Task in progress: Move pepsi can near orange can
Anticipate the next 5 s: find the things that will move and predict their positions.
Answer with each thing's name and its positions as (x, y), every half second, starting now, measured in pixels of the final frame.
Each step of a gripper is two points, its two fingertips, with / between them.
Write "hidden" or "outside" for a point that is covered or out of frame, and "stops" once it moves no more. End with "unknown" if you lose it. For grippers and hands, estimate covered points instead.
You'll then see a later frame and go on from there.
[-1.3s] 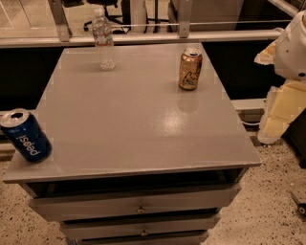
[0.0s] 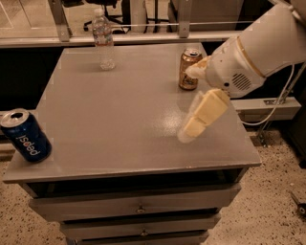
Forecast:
blue pepsi can: (26, 135) (26, 135) (26, 135) (26, 135) (26, 135) (26, 135) (26, 135) (26, 135) (36, 131) (62, 119) (89, 108)
robot gripper: (184, 138)/(187, 72) (167, 139)/(173, 73) (128, 142)/(142, 79) (85, 148)/(105, 85) (51, 156)/(77, 89) (18, 164)/(49, 94) (5, 166)/(38, 101) (5, 156)/(32, 111) (18, 141)/(38, 112) (48, 126)/(67, 102) (75, 114)/(95, 92)

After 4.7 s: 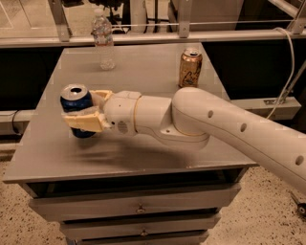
blue pepsi can: (79, 111) (94, 107) (132, 96) (166, 81) (178, 76) (194, 76) (201, 76) (203, 77) stops
robot gripper: (65, 117)/(85, 95) (80, 113)/(100, 90) (120, 103)/(140, 79) (153, 88)/(173, 65) (165, 82)/(186, 60) (181, 80)/(202, 61) (189, 79)/(209, 63) (191, 78)/(212, 65) (194, 78)/(214, 67) (192, 79)/(216, 66) (188, 85)/(221, 63)

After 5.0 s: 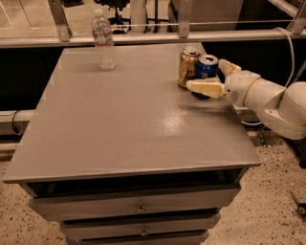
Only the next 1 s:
robot gripper: (188, 85)/(221, 63) (218, 82)/(253, 47) (248, 79)/(285, 31)

